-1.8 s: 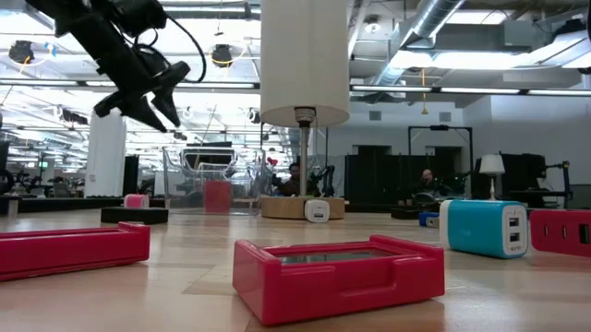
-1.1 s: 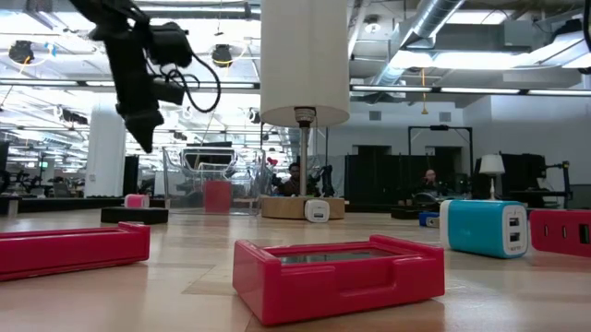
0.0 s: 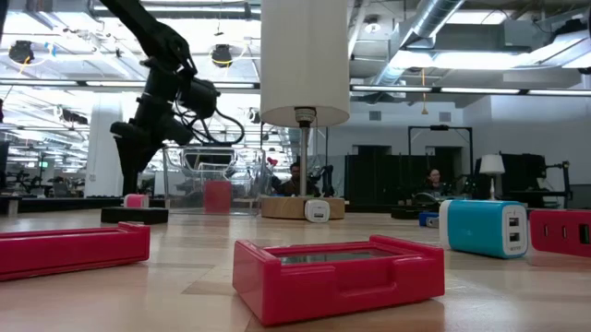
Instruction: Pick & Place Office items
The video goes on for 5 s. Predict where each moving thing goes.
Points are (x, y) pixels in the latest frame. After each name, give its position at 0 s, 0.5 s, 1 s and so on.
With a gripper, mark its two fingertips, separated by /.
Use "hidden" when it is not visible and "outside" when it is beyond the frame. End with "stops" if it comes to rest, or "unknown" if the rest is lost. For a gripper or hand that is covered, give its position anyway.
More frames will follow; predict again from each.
pink and white USB charger: (137, 201) (137, 201) (135, 201) (131, 201) (125, 201) stops
robot's left gripper: (140, 171)/(126, 175) (138, 180)/(130, 183) (144, 194)/(132, 199) (145, 201)/(137, 208) (139, 199)/(136, 202) (135, 196)/(138, 200) (128, 180)/(148, 188) (114, 188)/(134, 193) (118, 191)/(137, 195) (116, 195)/(134, 198) (116, 196)/(133, 198)

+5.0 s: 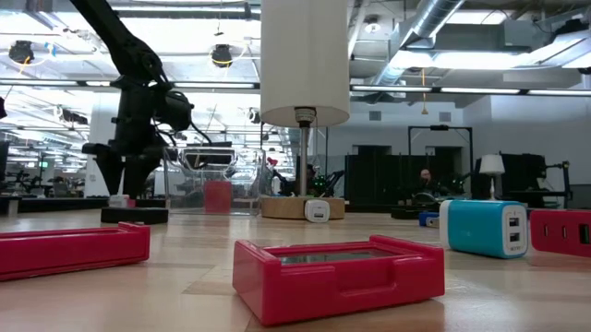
pink and white USB charger: (122, 201) (130, 201) (133, 201) (135, 201) (145, 183) (167, 145) (197, 145) (230, 154) (220, 169) hidden hidden
robot's left gripper: (116, 196)/(133, 198) (126, 197)/(144, 198) (125, 203)/(143, 205) (131, 203)/(142, 204) (135, 193)/(145, 193) (160, 143)/(169, 139) (202, 139)/(209, 134) (226, 156)/(234, 153) (217, 169)/(226, 167) (216, 169)/(226, 167) (219, 165)/(231, 162)

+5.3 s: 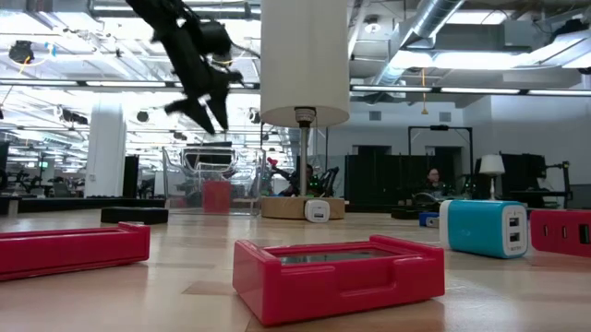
robot's left gripper: (213, 133)/(224, 128) (167, 85)/(173, 77) (90, 50)/(82, 33) outside outside outside outside outside outside (186, 50)/(174, 30) (238, 101)/(240, 95)

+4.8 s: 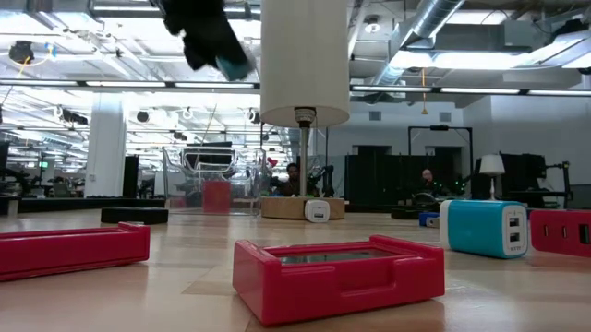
teal and white USB charger: (235, 66) (218, 92) (209, 83) (223, 108) (237, 133) (239, 153) (236, 161) (230, 165) (232, 164) (238, 173) (243, 189)
robot's left gripper: (242, 77)/(241, 67) (221, 95)/(225, 88) (210, 90)/(217, 85) (221, 119)/(229, 113) (239, 139)/(247, 132) (239, 158)/(247, 151) (237, 169)/(246, 163) (231, 172)/(240, 166) (228, 173)/(237, 168) (237, 172)/(246, 167) (238, 186)/(247, 181)

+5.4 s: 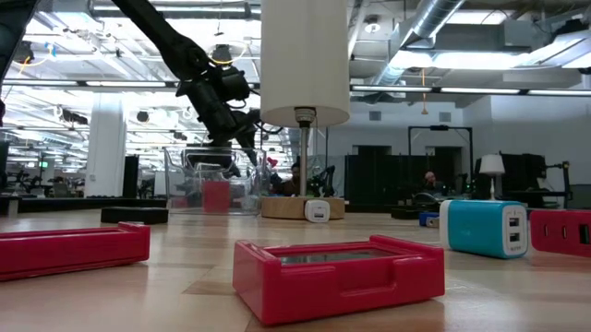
robot's left gripper: (241, 174)/(257, 165) (236, 154)/(248, 146) (199, 115)/(209, 105) (193, 73)/(190, 52) (176, 8)/outside (191, 38)/(175, 19) (182, 15)/outside (178, 8)/outside (178, 6)/outside (178, 2)/outside outside
robot's right gripper: outside outside outside outside outside/(467, 6) (364, 13)/(386, 67) (309, 144)/(349, 171) (300, 169)/(345, 176) (297, 198)/(341, 195) (297, 202)/(340, 200) (296, 206)/(338, 205)

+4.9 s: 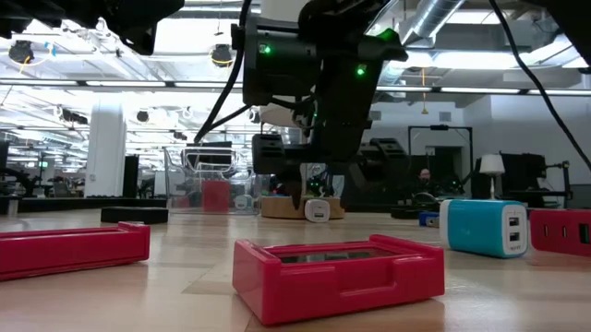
white USB charger: (317, 211) (317, 211) (317, 211) (334, 184) (351, 156) hidden hidden hidden hidden hidden hidden
robot's left gripper: outside outside outside outside (165, 37)/(139, 18) (166, 21)/outside outside outside outside outside outside
robot's right gripper: (296, 206)/(339, 205) (295, 208)/(336, 207) (302, 208)/(330, 207) (313, 213)/(328, 212) (333, 177)/(354, 179) outside/(321, 2) outside outside outside outside outside

